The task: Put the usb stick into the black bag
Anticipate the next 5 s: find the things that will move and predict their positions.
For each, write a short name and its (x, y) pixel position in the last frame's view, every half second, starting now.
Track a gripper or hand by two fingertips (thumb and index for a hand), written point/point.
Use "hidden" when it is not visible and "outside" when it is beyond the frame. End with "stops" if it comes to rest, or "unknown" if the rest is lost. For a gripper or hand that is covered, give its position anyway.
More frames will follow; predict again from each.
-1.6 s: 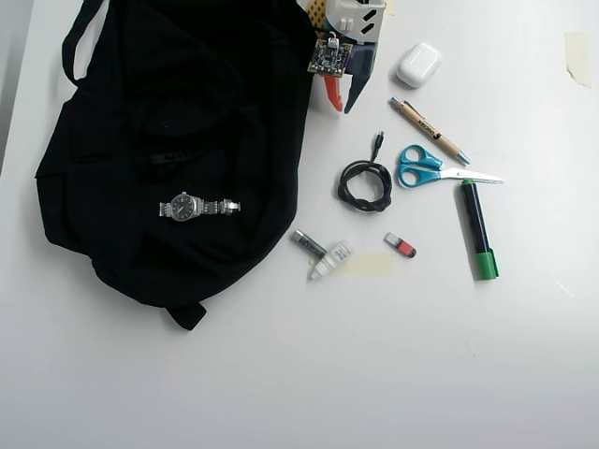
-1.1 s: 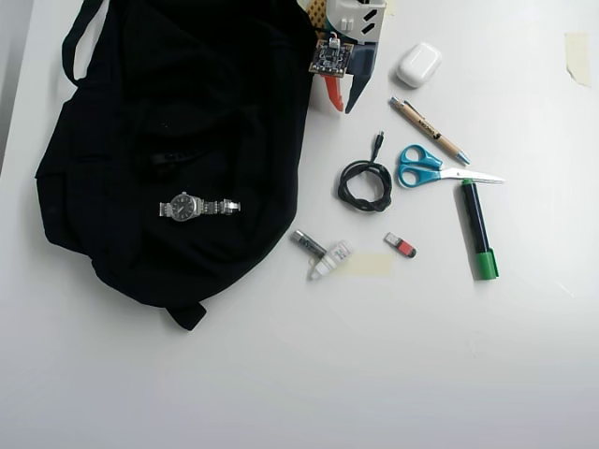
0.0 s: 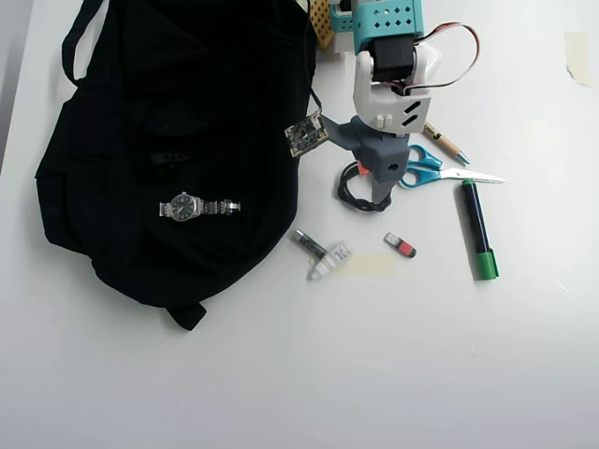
red and silver USB stick: (401, 245) (401, 245) (401, 245) (401, 245) (401, 245) (400, 246) (397, 251) (386, 252) (321, 225) (231, 179) (225, 164)
robot gripper with orange and grey fingers: (366, 184)/(377, 205) (379, 202)/(393, 206) (391, 219)/(409, 207) (401, 236)/(420, 212) (396, 251)/(414, 229) (386, 258)/(404, 238) (384, 260)/(400, 244) (375, 257)/(390, 245) (312, 226)/(327, 224) (223, 166)/(237, 175) (239, 123)/(250, 132)

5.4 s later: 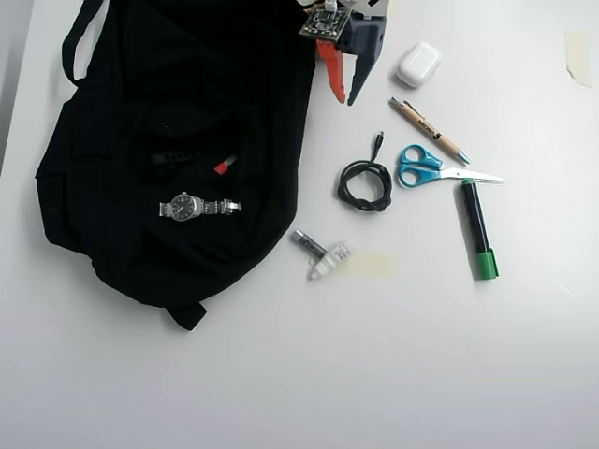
red and silver USB stick: (225, 165) (225, 165) (225, 165) (225, 165) hidden (341, 137) (359, 152) stops
green and black marker: (479, 230) (479, 230) (479, 230) (479, 230) (461, 223) (416, 205) (408, 191) (380, 187) stops
coiled black cable: (365, 181) (365, 181) (365, 181) (365, 181) (370, 188) (383, 204) (420, 246) stops
small black bike light with strap: (173, 162) (173, 162) (173, 162) (173, 162) (173, 162) (173, 162) (173, 162) (169, 161) (354, 230) stops
human hand with ring and bracelet on the left: outside outside outside outside (259, 156)/(251, 181) (321, 139)/(315, 155) (352, 143)/(345, 166) (183, 166)/(153, 174) (359, 217)/(369, 234) outside outside
human hand with yellow wristband on the right: outside outside outside outside outside (393, 189)/(388, 214) (405, 180)/(402, 202) (405, 156)/(404, 189) outside outside outside

